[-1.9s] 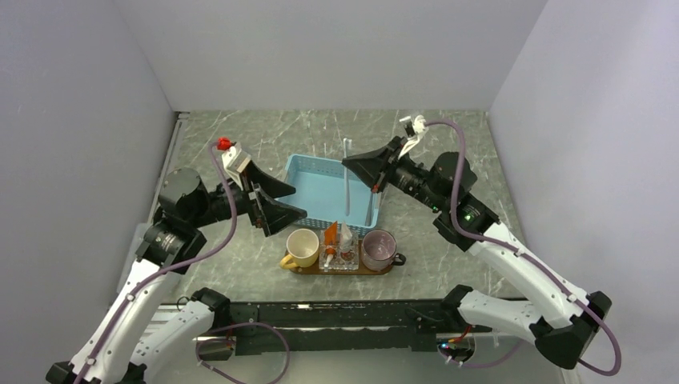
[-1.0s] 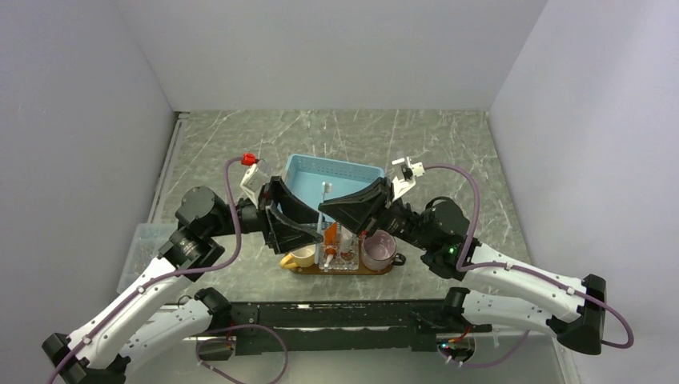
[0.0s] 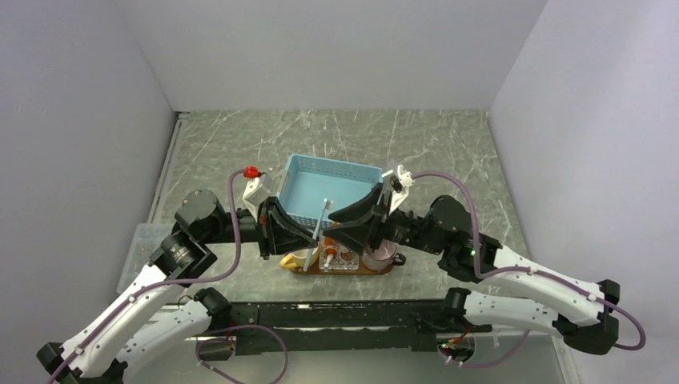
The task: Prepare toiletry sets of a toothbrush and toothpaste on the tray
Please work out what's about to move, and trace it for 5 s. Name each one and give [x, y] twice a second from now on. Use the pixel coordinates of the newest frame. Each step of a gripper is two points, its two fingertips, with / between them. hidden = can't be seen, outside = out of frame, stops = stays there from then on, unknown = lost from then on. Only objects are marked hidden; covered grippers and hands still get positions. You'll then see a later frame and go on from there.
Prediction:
pale blue toothbrush: [316, 234] [315, 247] [311, 257] [309, 260] [316, 253] [336, 247] [346, 242] [347, 243] stops
robot's left gripper: [317, 241]/[317, 241] [315, 254]/[315, 255] [311, 263]/[311, 263] [310, 265]/[310, 265] [310, 245]/[310, 269] [298, 223]/[309, 252] [284, 217]/[300, 245] stops
robot's right gripper: [323, 229]/[328, 216] [328, 239]/[332, 223] [321, 238]/[324, 225] [319, 235]/[319, 234] [322, 235]/[323, 235] [344, 227]/[344, 227] [356, 219]/[356, 218] [347, 228]/[347, 228] [345, 229]/[346, 228] [346, 234]/[346, 233] [345, 237]/[345, 236]

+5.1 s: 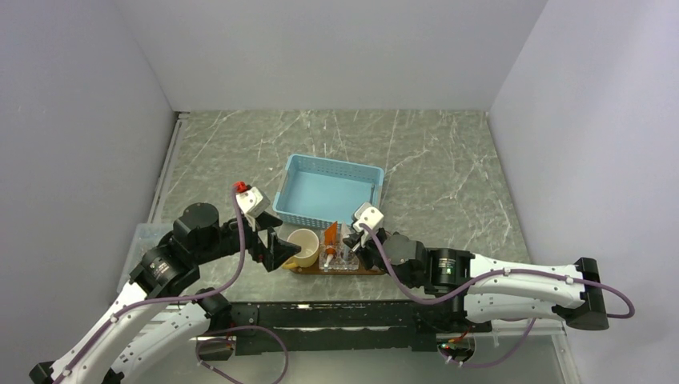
pale blue toothbrush: [346, 248] [347, 248] [347, 247] [347, 247] [350, 254] [353, 262] stops
robot's left gripper: [282, 222]/[300, 247] [283, 222]/[301, 247] [283, 222]/[301, 247] [283, 222]/[301, 247] [283, 222]/[301, 247] [283, 222]/[301, 247] [283, 222]/[301, 247] [281, 220]/[300, 244] [266, 210]/[293, 228] [240, 188]/[273, 199] [209, 184]/[244, 183]
robot's right gripper: [346, 237]/[346, 236] [348, 236]/[349, 236] [349, 233]/[349, 233] [348, 234]/[349, 233] [346, 237]/[349, 234] [345, 238]/[349, 235] [344, 240]/[349, 236] [343, 235]/[359, 222] [353, 219]/[386, 199] [395, 173]/[432, 168] [428, 165]/[461, 173]

